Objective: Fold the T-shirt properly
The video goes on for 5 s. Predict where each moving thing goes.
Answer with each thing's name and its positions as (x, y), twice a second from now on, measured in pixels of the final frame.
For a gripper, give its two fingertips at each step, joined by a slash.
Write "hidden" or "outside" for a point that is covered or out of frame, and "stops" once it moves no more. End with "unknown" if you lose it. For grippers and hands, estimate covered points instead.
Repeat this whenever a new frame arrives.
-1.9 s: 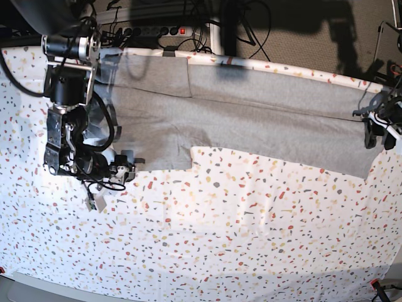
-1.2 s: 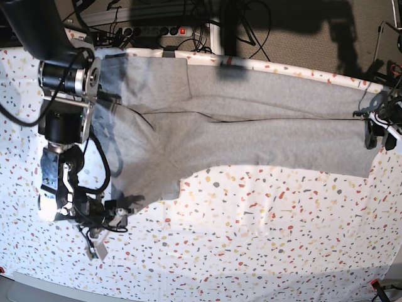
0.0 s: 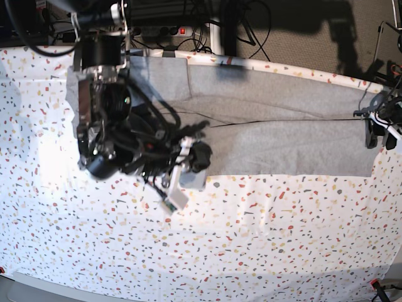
grey T-shirt with black lettering: (221, 120) (225, 116) (225, 116) (225, 116) (225, 116) (228, 118) (246, 124) (249, 126) (231, 123) (225, 122) (226, 122)
robot's left gripper: (385, 149)/(369, 147) (385, 149)/(369, 147) (386, 148)/(370, 147) (397, 145)/(383, 146) (372, 140)/(359, 141) (364, 140)/(362, 140) (385, 155)/(383, 155) (378, 165)/(376, 165) (314, 159)/(312, 158) (260, 148)/(258, 147) (253, 174)/(238, 165)
robot's right gripper: (206, 171)/(205, 172) (243, 113)/(242, 114) (249, 105)/(236, 123) (183, 129)/(167, 141) (138, 138)/(121, 146) (141, 137)/(124, 145) (142, 137)/(125, 145) (143, 140)/(126, 149) (148, 140)/(131, 149) stops

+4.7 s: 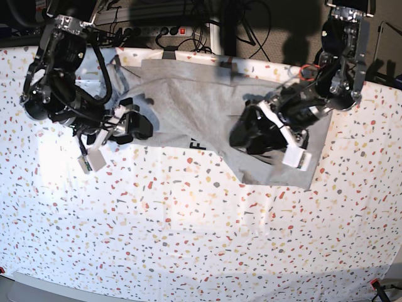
grey T-shirt with black lettering: (226, 122) (226, 122) (226, 123) (226, 123) (226, 123) (225, 123) (224, 125) (206, 127) (210, 132) (230, 138) (244, 140)
robot's left gripper: (247, 151)/(232, 144) (270, 169)/(254, 161) (250, 155)/(234, 149) (228, 189)/(212, 180) (296, 183)/(281, 174) (305, 184)/(290, 175) (305, 180)/(290, 172) (313, 172)/(298, 164) (306, 137)/(292, 128) (305, 133)/(291, 124) (305, 133)/(291, 125)
robot's right gripper: (148, 142)/(131, 150) (148, 142)/(131, 150) (148, 142)/(131, 150) (139, 132)/(123, 140) (96, 118)/(81, 121) (120, 121)/(106, 123) (134, 123)/(132, 123) (86, 139)/(85, 139) (155, 154)/(153, 155) (247, 182)/(245, 184) (299, 159)/(298, 161)

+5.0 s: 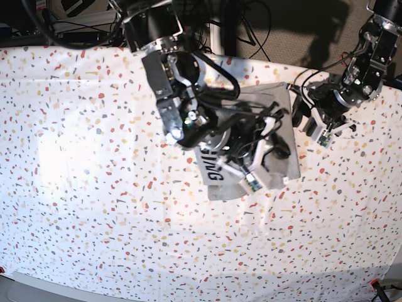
grey T-shirt with black lettering: (244, 140) (249, 140) (256, 140) (251, 138) (250, 140) (248, 141) (247, 143) (245, 145) (244, 148) stops
robot's left gripper: (305, 133)/(291, 125) (305, 134)/(291, 125) (338, 138)/(324, 129) (326, 156)/(314, 150) (276, 108)/(276, 108) (271, 106)/(271, 106) (287, 155)/(287, 155) (282, 166)/(282, 166) (319, 146)/(319, 146) (359, 81)/(359, 81) (348, 27)/(347, 27)
robot's right gripper: (299, 159)/(298, 161) (325, 164)/(312, 177) (324, 179)/(313, 194) (251, 208)/(241, 216) (240, 197)/(239, 197) (227, 173)/(226, 173) (222, 139)/(221, 140) (231, 132)/(230, 133) (191, 122)/(190, 123) (151, 41)/(149, 42) outside/(155, 0)

